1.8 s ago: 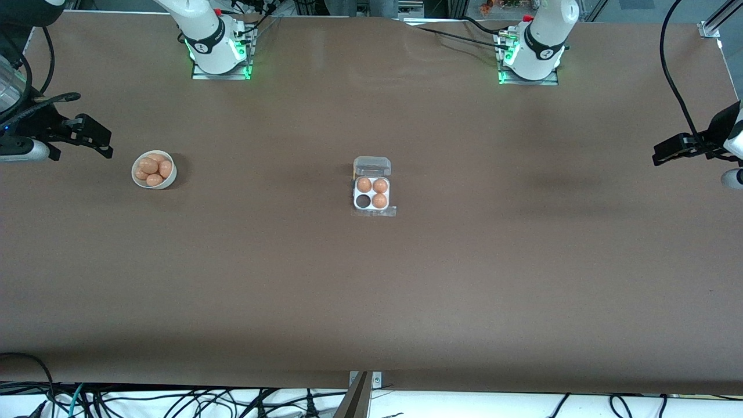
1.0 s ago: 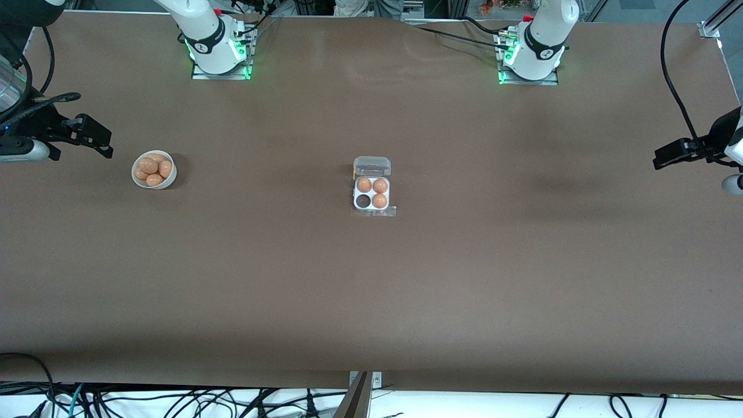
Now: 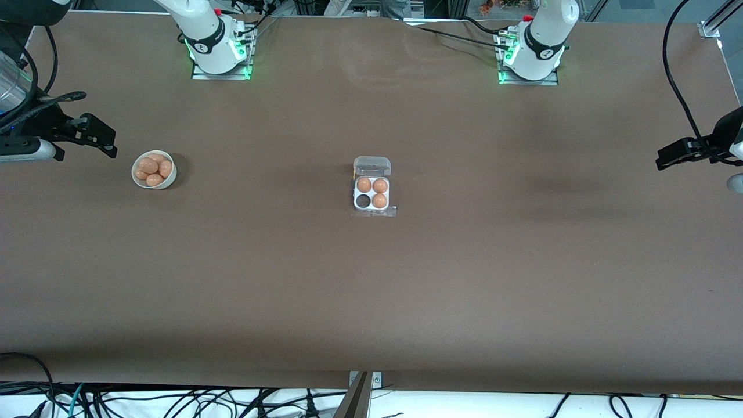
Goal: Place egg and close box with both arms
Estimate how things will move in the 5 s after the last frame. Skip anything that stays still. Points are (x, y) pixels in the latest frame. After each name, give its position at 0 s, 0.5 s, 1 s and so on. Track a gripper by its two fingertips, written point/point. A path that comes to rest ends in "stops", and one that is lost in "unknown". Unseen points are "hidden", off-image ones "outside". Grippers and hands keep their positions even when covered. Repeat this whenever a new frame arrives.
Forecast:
robot's right gripper: (65, 157)/(113, 154) (65, 157)/(113, 154) (65, 157)/(113, 154) (87, 163)/(131, 161) (102, 175)/(141, 175) (129, 176)/(162, 178) (130, 172)/(161, 172) (130, 168)/(160, 168) (135, 167)/(160, 167) stops

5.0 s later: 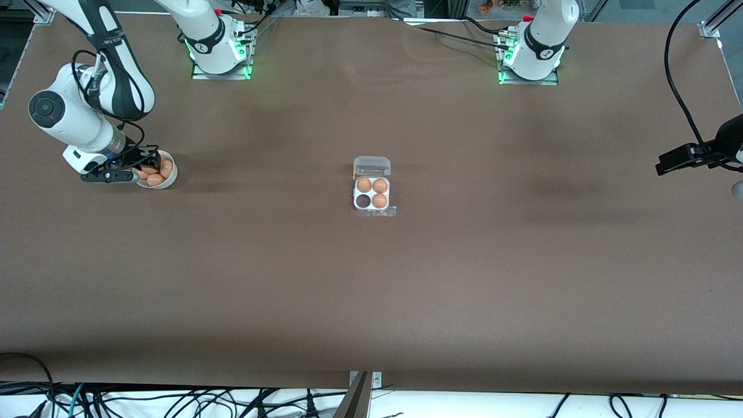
robot's left gripper: (660, 170)/(707, 163) (659, 170)/(706, 163) (656, 172)/(703, 165) (655, 174)/(702, 167) (657, 175)/(704, 168) (656, 175)/(703, 168) (656, 175)/(703, 168) (655, 175)/(702, 168) (644, 175)/(691, 170) (637, 174)/(684, 170) (614, 170)/(661, 168)
robot's right gripper: (140, 168)/(157, 167) (141, 168)/(157, 168) (136, 173)/(152, 172) (131, 176)/(148, 174) (165, 186)/(183, 186) (254, 193)/(271, 196) (320, 190)/(336, 194) (351, 191)/(366, 196) (356, 191)/(371, 196) (356, 191)/(372, 196) (345, 193)/(374, 203)

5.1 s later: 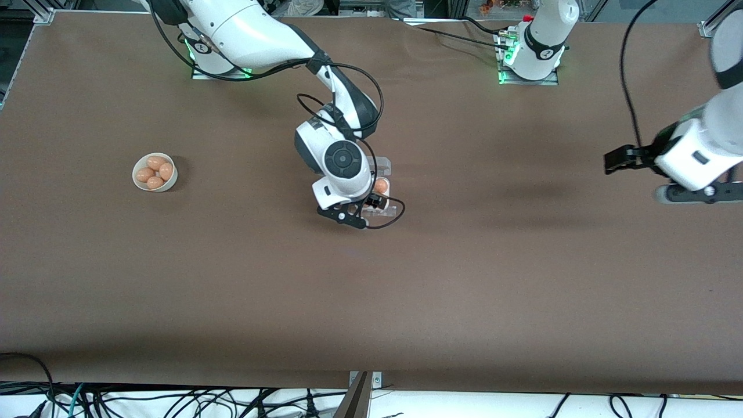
clear plastic egg box lid: (371, 166) (371, 166) (371, 166) (371, 166) (371, 166) (371, 167) (371, 172) (371, 185) (371, 192) stops
robot's left gripper: (605, 169)/(650, 168) (526, 146)/(555, 149) (477, 135)/(485, 135) (432, 129)/(435, 129) (398, 128)/(401, 128) (381, 133)/(381, 133) (377, 143)/(377, 143) (375, 159)/(376, 159) (419, 191)/(433, 190) (502, 223)/(541, 220) (556, 238)/(599, 233)
robot's right gripper: (344, 195)/(373, 206) (326, 212)/(356, 225) (291, 224)/(323, 234) (238, 225)/(274, 231) (143, 216)/(183, 216) (91, 182)/(135, 184) (54, 150)/(101, 154) (59, 149)/(105, 153) (58, 152)/(104, 156) (66, 156)/(111, 160) (66, 156)/(112, 160)

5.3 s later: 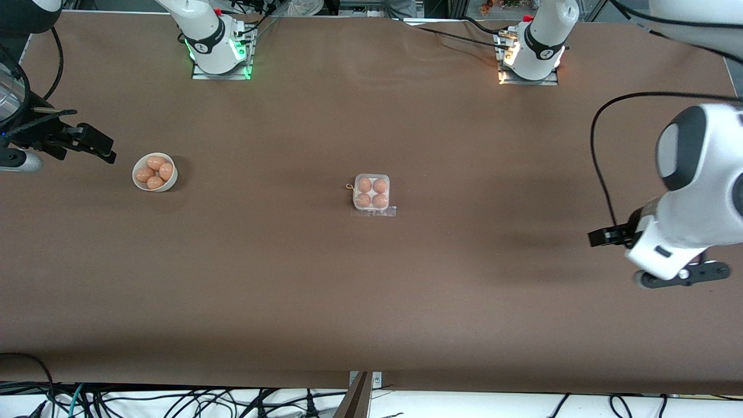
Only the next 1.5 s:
robot's left gripper: (596, 241)/(643, 233) (635, 215)/(686, 206) (661, 201)/(710, 192) (657, 197)/(705, 189)

